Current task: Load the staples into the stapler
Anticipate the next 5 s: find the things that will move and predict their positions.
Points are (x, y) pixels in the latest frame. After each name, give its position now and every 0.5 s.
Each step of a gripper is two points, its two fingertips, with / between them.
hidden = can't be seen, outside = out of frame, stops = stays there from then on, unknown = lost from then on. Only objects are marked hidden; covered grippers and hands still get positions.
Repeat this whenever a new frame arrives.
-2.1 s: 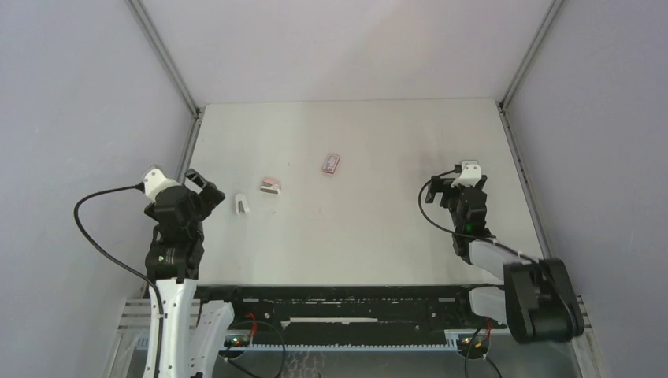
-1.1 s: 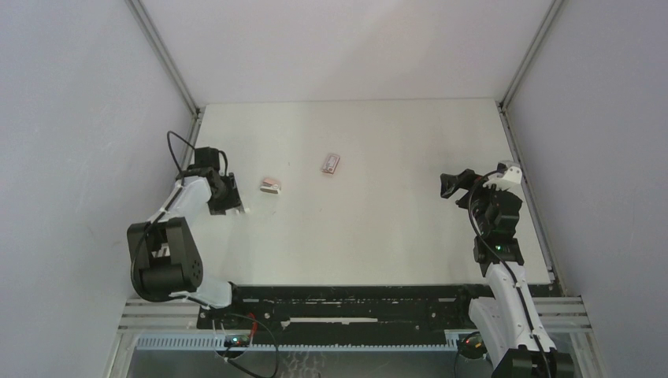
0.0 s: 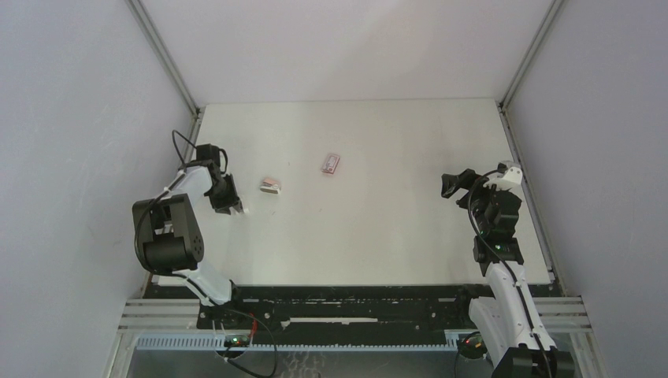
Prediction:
white stapler: (240, 206) (239, 205) (257, 199) (312, 185) (343, 202) (345, 201) (348, 203) (358, 209) (362, 210) (356, 188) (352, 183)
robot's left gripper: (231, 212)/(238, 210) (235, 215)/(240, 214) (246, 203)/(246, 203) (314, 202)/(314, 202) (340, 216)/(340, 216) (342, 216)/(342, 216) (340, 216)/(340, 216) (345, 226)/(345, 226) (352, 235)/(352, 235) (356, 207)/(356, 207) (354, 204)/(354, 204)
robot's right gripper: (444, 175)/(470, 183) (444, 175)/(470, 183) (443, 175)/(468, 183) (376, 200)/(397, 194) (346, 222)/(364, 223) (344, 214)/(355, 217) (347, 213)/(347, 214) (382, 199)/(383, 200) (385, 192)/(398, 197) (362, 194)/(378, 198) (354, 188)/(372, 190)

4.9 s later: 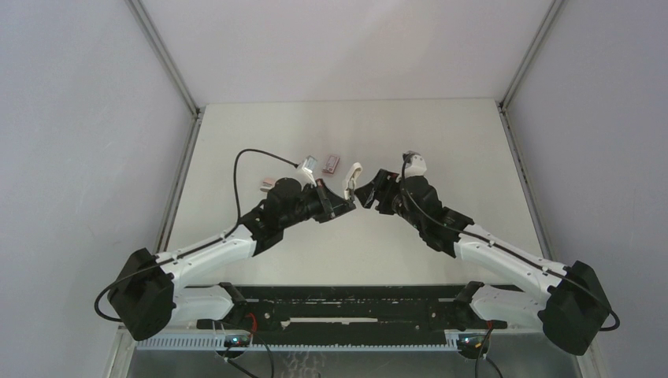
white stapler: (352, 183) (351, 182) (351, 182) (351, 181) (363, 173) (403, 169) (404, 174) stops
robot's left gripper: (354, 206)/(354, 206) (353, 204)/(353, 204) (354, 204)/(354, 204) (354, 203)/(354, 203) (324, 199)/(342, 198) (230, 177)/(257, 171) (228, 181)/(257, 175) (229, 183)/(258, 178) (239, 187)/(262, 179) (253, 194)/(262, 184) (255, 185)/(261, 177)
robot's right gripper: (355, 192)/(373, 195) (351, 186)/(369, 187) (340, 180)/(359, 180) (339, 182)/(349, 181) (354, 173)/(361, 172) (402, 162)/(409, 162) (400, 174)/(406, 174) (397, 174)/(409, 175) (392, 172)/(413, 173) (393, 171)/(413, 169) (394, 171)/(414, 168)

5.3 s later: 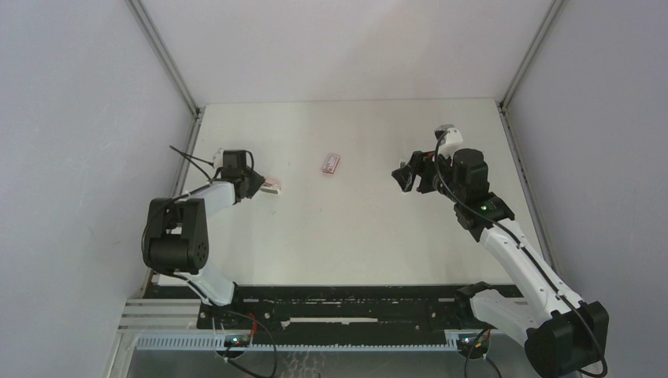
pink and white stapler: (270, 186) (271, 186) (272, 186) (280, 190) (288, 197) (290, 203) (291, 208) (291, 212) stops
robot's left gripper: (257, 187)/(262, 181) (258, 186)/(262, 181) (260, 190)/(264, 185) (270, 186)/(270, 186) (281, 192)/(281, 191) (285, 196)/(287, 195) (285, 200)/(290, 198) (283, 191)/(294, 188) (286, 201)/(294, 201) (286, 209)/(291, 209) (289, 206)/(291, 206)

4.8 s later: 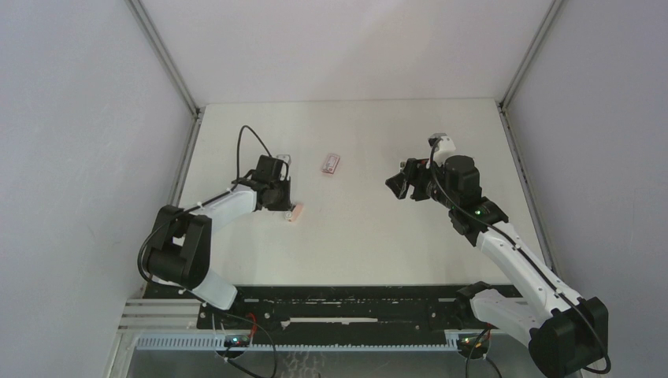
pink and white stapler: (295, 212) (295, 209) (302, 202) (322, 193) (330, 196) (330, 196) (333, 195) (345, 192) (350, 214) (350, 234) (349, 220)
robot's left gripper: (288, 207)/(290, 207) (288, 203)/(290, 203) (294, 202)/(294, 202) (318, 192)/(318, 192) (324, 195)/(324, 195) (322, 193)/(322, 193) (323, 190)/(323, 190) (299, 193)/(310, 188) (304, 187)/(319, 198) (346, 209)/(353, 230) (355, 228)/(360, 251)
robot's right gripper: (387, 181)/(405, 179) (386, 182)/(404, 179) (366, 194)/(384, 190) (339, 200)/(354, 195) (329, 201)/(342, 196) (330, 193)/(331, 193) (339, 190)/(341, 189) (353, 190)/(356, 188) (359, 216)/(360, 213) (360, 229)/(360, 225) (358, 213)/(358, 209)

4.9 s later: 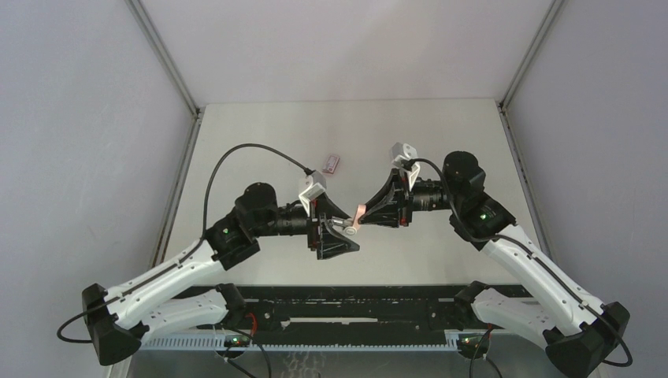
robot's left gripper: (355, 223)/(360, 245) (346, 239)/(353, 259) (325, 203)/(338, 229) (357, 217)/(364, 243) (361, 230)/(366, 249) (355, 222)/(361, 244) (359, 232)/(362, 243) (365, 227)/(369, 232) (375, 186)/(383, 187) (369, 188)/(377, 187) (368, 188)/(375, 188)
robot's right gripper: (358, 217)/(358, 213) (360, 208)/(360, 205) (354, 219)/(354, 215) (352, 221)/(351, 217) (352, 217)/(352, 213) (353, 219)/(352, 215) (353, 223)/(353, 219) (363, 207)/(369, 190) (401, 183)/(421, 180) (422, 184)/(443, 187) (423, 186)/(443, 190)

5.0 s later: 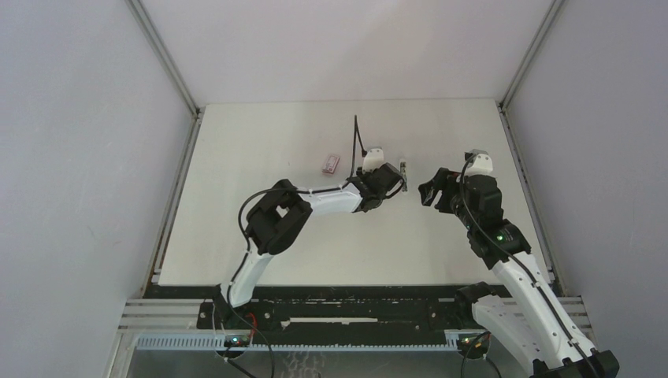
small red staple box: (331, 164) (331, 164) hidden (331, 164) (331, 164) (333, 165) (338, 169) hidden (335, 214) stops
robot's left gripper: (367, 188)/(376, 188) (360, 191)/(382, 192) (322, 158)/(346, 158) (303, 155)/(325, 155) (315, 160)/(335, 161) (324, 160)/(342, 161) (333, 169)/(343, 171) (331, 203)/(338, 206) (328, 204)/(344, 209) (332, 204)/(349, 210) (334, 210)/(345, 215)
robot's right gripper: (422, 186)/(443, 190) (420, 186)/(441, 189) (411, 192)/(438, 192) (407, 213)/(430, 210) (403, 215)/(425, 212) (400, 214)/(422, 213) (401, 212)/(423, 210) (403, 213)/(425, 210) (403, 213)/(425, 211) (403, 214)/(424, 212) (402, 217)/(422, 217)

